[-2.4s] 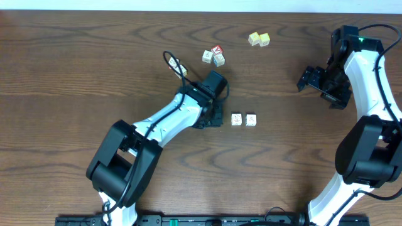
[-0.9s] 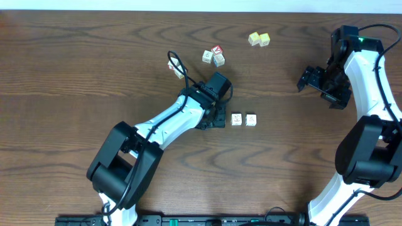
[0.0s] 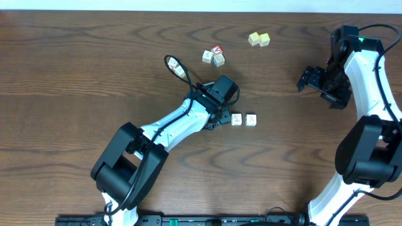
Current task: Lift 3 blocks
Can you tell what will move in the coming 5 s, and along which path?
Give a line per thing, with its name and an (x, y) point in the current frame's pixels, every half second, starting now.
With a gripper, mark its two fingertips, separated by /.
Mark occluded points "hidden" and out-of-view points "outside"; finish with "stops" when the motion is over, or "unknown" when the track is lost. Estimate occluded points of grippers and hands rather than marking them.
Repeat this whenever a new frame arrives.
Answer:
robot's left gripper: (209, 120)/(223, 116) (209, 117)/(223, 115) (206, 108)/(223, 116) (208, 115)/(220, 129) (213, 114)/(216, 131) (218, 116)/(219, 132) (215, 117)/(215, 133) (215, 116)/(218, 130) (214, 114)/(220, 124) (210, 112)/(219, 118) (207, 103)/(217, 105)

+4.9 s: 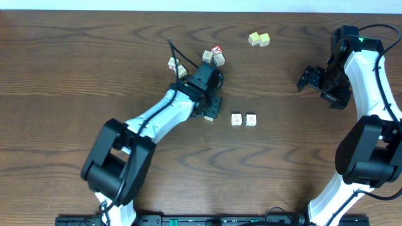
white block with green side: (210, 116) (210, 116) (210, 116) hidden hidden hidden hidden (225, 120) stops
robot's left gripper: (207, 105)/(217, 108) (201, 103)/(216, 105) (205, 105)/(223, 110) (195, 111)/(217, 117) (204, 114)/(213, 117) (208, 117)/(217, 118) (211, 116)/(219, 115) (203, 120)/(213, 117) (193, 123)/(209, 120) (144, 119)/(167, 110) (146, 119)/(167, 111)
robot's right gripper: (301, 91)/(329, 106) (301, 91)/(329, 106) (301, 91)/(329, 106) (301, 91)/(329, 106) (301, 91)/(329, 106) (301, 91)/(329, 106) (301, 91)/(329, 106) (301, 91)/(329, 106) (301, 91)/(329, 106) (301, 89)/(329, 104) (289, 87)/(310, 98)

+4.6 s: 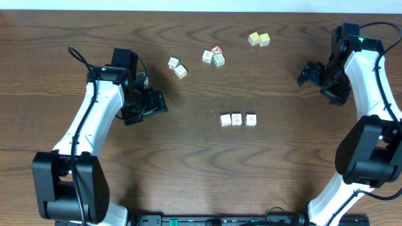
robot's left gripper: (144, 119)/(166, 110) (151, 119)/(168, 113) (177, 108)/(178, 107) (196, 115)/(197, 115) (200, 116)/(201, 116) (200, 116)/(201, 116) (200, 116)/(201, 116) (201, 118)/(202, 117) (214, 125)/(215, 124) (219, 120)/(220, 120) (221, 119)/(222, 119)
robot's right gripper: (301, 84)/(328, 101) (282, 94)/(301, 102) (271, 117)/(271, 117) (261, 116)/(261, 116) (257, 121)/(257, 121) (256, 121)/(256, 121) (251, 120)/(251, 120) stops

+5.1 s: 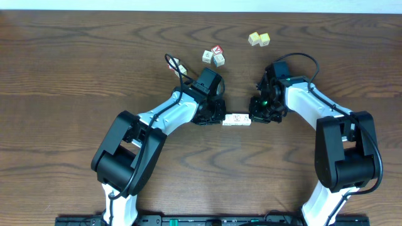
white block with green side: (227, 120) (227, 119) (227, 119) (227, 119) (227, 119) (227, 119) (226, 117) (225, 118) (201, 125) hidden (133, 135)
white block with blue side: (236, 119) (236, 119) (236, 119) (236, 119) (236, 119) (236, 119) (236, 117) (233, 120) (226, 130) (225, 134) (225, 134)
white block with yellow side: (246, 119) (246, 119) (246, 119) (246, 119) (246, 119) (246, 119) (246, 117) (244, 120) (241, 129) stops
robot's left gripper: (221, 119)/(222, 119) (216, 117)/(216, 116) (214, 120)/(215, 120) (219, 120)/(219, 120) (221, 119)/(222, 119) (221, 119)/(222, 119) (220, 118)/(221, 118) (220, 116)/(221, 116) (224, 112)/(224, 112) (197, 117)/(198, 116) (122, 118)/(141, 110)
robot's right gripper: (251, 119)/(251, 119) (251, 119)/(251, 119) (251, 119)/(251, 119) (250, 119)/(250, 119) (250, 119)/(250, 119) (250, 119)/(250, 119) (249, 118)/(249, 118) (251, 115)/(251, 115) (246, 114)/(246, 114) (250, 115)/(250, 115) (244, 112)/(259, 115)

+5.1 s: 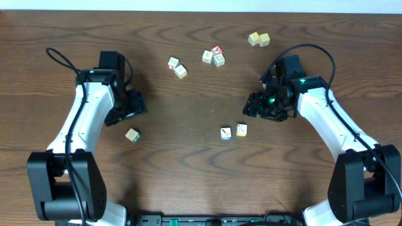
white block with green side: (133, 135) (133, 135) (133, 136) (154, 131) (175, 127) (189, 125) (192, 125) (195, 126) (192, 122) (190, 119) (188, 117)
robot's left gripper: (120, 120)/(141, 112) (122, 133)/(141, 124) (127, 140)/(141, 128) (135, 135)/(142, 129) (161, 121)/(168, 118) (194, 123)/(202, 123) (190, 125)/(203, 126) (190, 130)/(197, 128) (194, 127)/(195, 126) (183, 123)/(184, 123) (172, 126)/(173, 126)

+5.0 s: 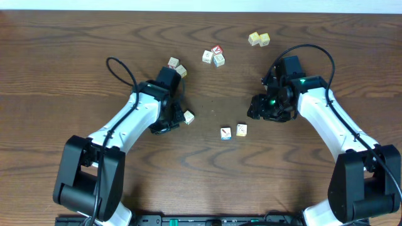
white block with green side: (188, 117) (189, 118) (192, 114) stops
white block with blue side: (225, 134) (225, 134) (225, 134) (225, 134) (225, 134) (225, 134) (225, 134) (225, 134) (225, 134) (215, 122) (228, 116)
robot's left gripper: (172, 126)/(173, 126) (181, 120)/(182, 120) (184, 111)/(185, 111) (187, 107)/(188, 107) (182, 107)/(183, 107) (130, 113)/(144, 106) (125, 119)/(140, 110) stops
robot's right gripper: (248, 114)/(263, 116) (249, 114)/(263, 116) (249, 114)/(263, 117) (249, 115)/(263, 117) (251, 115)/(261, 117) (215, 126)/(236, 122) (212, 135)/(233, 131) (212, 131)/(231, 129) (216, 135)/(231, 134) (210, 116)/(217, 117) (228, 109)/(234, 110)

